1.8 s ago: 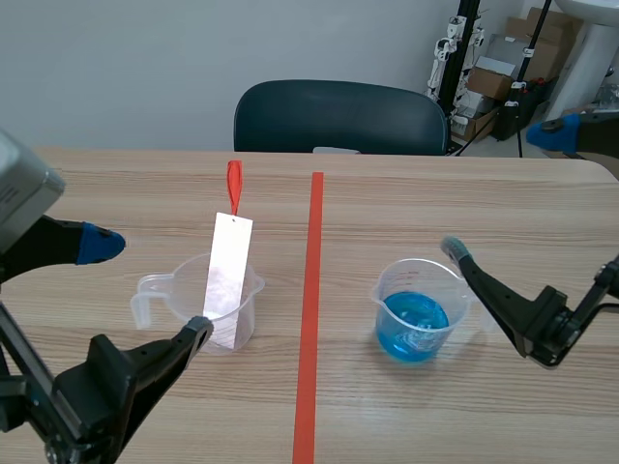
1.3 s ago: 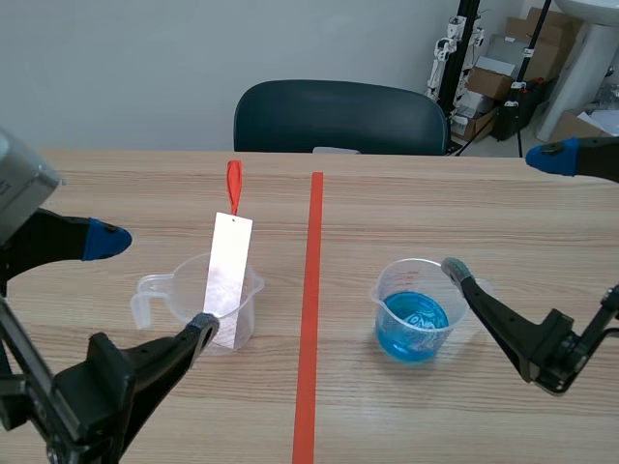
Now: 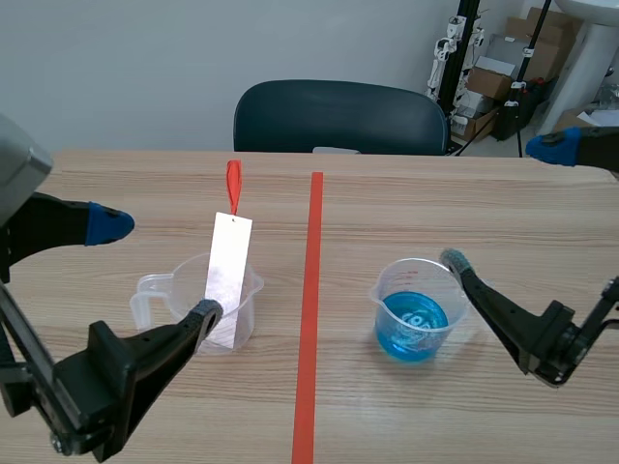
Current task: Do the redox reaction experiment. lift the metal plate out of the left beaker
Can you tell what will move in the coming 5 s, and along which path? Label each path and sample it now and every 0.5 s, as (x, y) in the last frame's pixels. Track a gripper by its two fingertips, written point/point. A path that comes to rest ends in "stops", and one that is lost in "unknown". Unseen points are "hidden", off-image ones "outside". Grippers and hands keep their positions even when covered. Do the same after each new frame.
robot's left gripper: (117, 225)/(198, 290) (113, 258)/(190, 325) (113, 257)/(190, 324) (117, 231)/(197, 297) (85, 233)/(171, 289) outside/(92, 310) outside/(56, 415) outside outside outside outside
robot's right gripper: (458, 251)/(540, 148) (444, 195)/(524, 105) (394, 183)/(471, 100) (351, 169)/(430, 94) (305, 161)/(389, 96) (278, 165)/(366, 115) (272, 127)/(359, 89) (267, 160)/(337, 132) (256, 158)/(324, 135) (244, 152)/(310, 127) (209, 178)/(275, 147)

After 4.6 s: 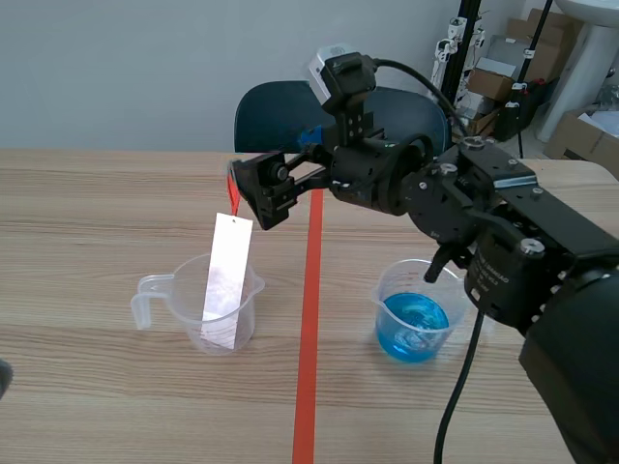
robot's right gripper: (238, 164)/(302, 139) (205, 172)/(271, 142) (186, 170)/(253, 141) (181, 190)/(248, 168) (192, 187)/(240, 171) (210, 176)/(242, 167) (214, 169)/(240, 162) (219, 164)/(232, 162) (225, 170)/(226, 170) (213, 171)/(215, 171) (199, 171)/(200, 170)

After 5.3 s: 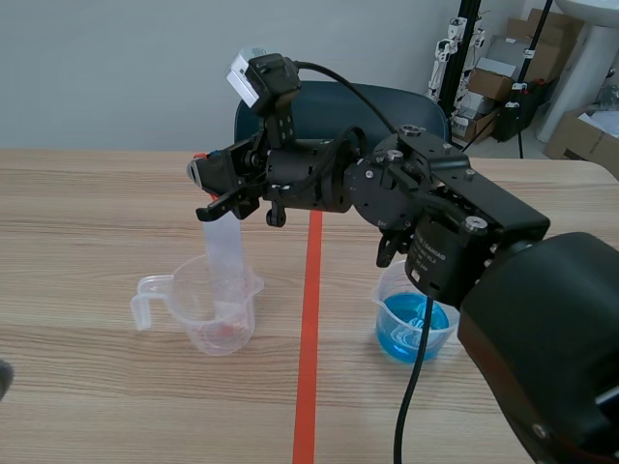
metal plate with red loop: (223, 256) (211, 264) (201, 270) (190, 249) (172, 214) (155, 179) (149, 163) stops
robot's right gripper: (197, 166)/(198, 166) (164, 189)/(166, 189) (144, 205)/(146, 204) (136, 164)/(137, 163) (90, 91)/(92, 89) (67, 21)/(70, 20) (67, 14)/(69, 13) stops

